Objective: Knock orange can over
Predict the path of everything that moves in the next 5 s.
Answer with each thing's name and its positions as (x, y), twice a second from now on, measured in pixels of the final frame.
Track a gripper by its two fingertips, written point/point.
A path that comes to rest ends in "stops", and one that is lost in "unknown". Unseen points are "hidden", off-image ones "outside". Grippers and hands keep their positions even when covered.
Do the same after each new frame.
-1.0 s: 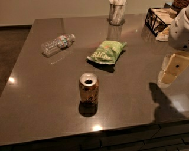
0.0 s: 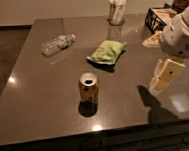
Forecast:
orange can: (89, 90) (89, 90) (89, 90) (89, 90) (89, 90) (89, 90) (89, 85) (85, 77) (81, 72) (77, 71) (73, 72)
robot gripper: (154, 92)/(144, 44) (131, 99)/(124, 50) (109, 105)/(104, 55) (92, 109)/(90, 60) (86, 108)/(88, 63) (83, 100)/(84, 73) (82, 91)/(82, 72) (78, 82)/(78, 65) (72, 77)/(74, 61) (68, 76)/(70, 61) (65, 78)/(67, 62)

